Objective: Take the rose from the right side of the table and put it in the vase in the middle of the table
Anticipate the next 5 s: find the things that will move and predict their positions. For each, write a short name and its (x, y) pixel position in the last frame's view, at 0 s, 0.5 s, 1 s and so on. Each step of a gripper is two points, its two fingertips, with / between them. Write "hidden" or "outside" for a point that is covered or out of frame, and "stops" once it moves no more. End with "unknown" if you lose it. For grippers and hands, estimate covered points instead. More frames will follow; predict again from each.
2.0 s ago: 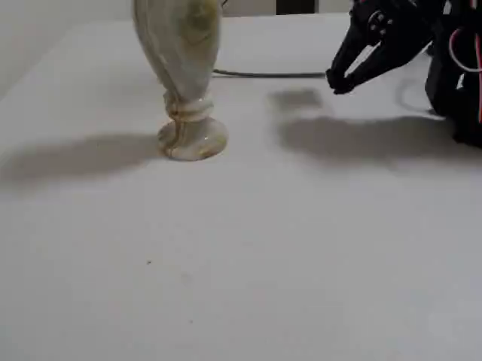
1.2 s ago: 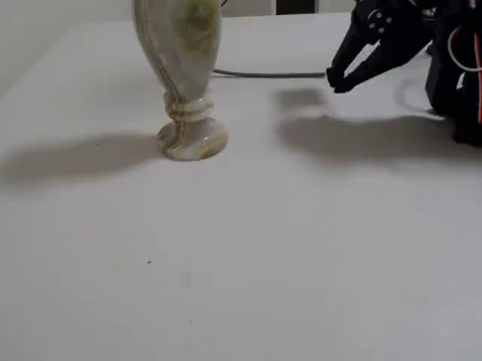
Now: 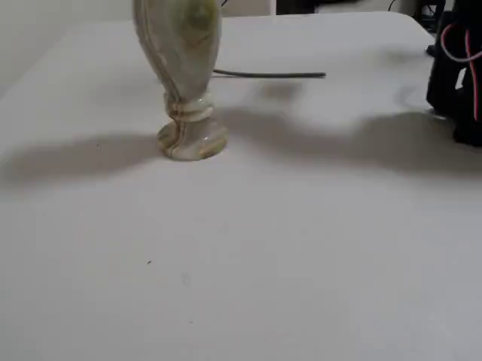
rose with green stem: (241, 73) (241, 73) (241, 73) (249, 75) (255, 77) hidden hidden hidden hidden hidden hidden
black robot gripper: outside (236, 38)/(232, 31) (212, 83)/(185, 68) (212, 85)/(193, 76) (215, 86)/(209, 82) outside outside outside outside outside outside

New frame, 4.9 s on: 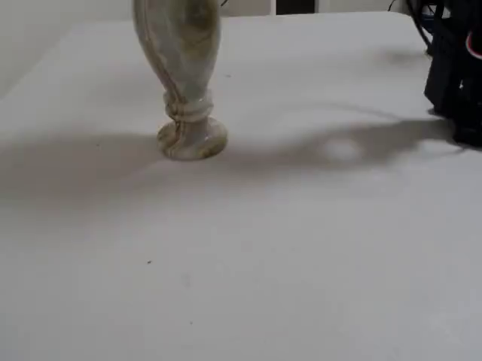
black robot gripper: outside outside outside outside (339, 80)/(333, 71) (338, 84)/(331, 75) (337, 88)/(330, 79) stops

